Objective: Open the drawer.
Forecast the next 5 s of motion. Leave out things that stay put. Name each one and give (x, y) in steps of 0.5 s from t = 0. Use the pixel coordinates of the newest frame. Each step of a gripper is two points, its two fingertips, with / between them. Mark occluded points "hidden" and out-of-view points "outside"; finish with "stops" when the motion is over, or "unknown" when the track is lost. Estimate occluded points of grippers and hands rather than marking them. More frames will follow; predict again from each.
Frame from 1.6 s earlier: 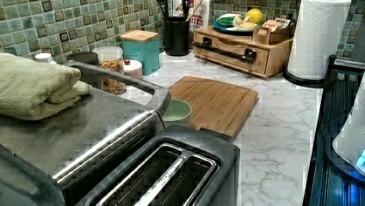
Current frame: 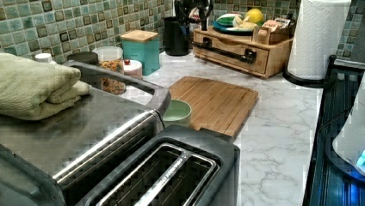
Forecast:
wooden drawer with black handle: (238, 51) (238, 51) (238, 51) (238, 51) (238, 51) (238, 51) (238, 51) (238, 51) (237, 51) (229, 54) (217, 58)
black robot gripper: (187, 40)/(204, 34) (205, 44)/(220, 36) (205, 36)/(221, 28) (206, 46)/(221, 37) (206, 52)/(221, 43) (206, 58)/(221, 49) (207, 64)/(222, 56) (210, 71)/(224, 61) (209, 71)/(223, 61) (196, 74)/(213, 65) (180, 82)/(197, 72)

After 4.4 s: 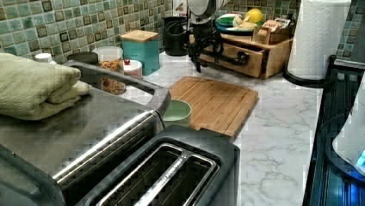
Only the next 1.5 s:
wooden drawer with black handle: (232, 53) (220, 57) (215, 59) (212, 60)
black robot gripper: (200, 73)/(216, 63) (183, 80)/(200, 70) (176, 83)/(194, 73) (170, 84)/(190, 74)

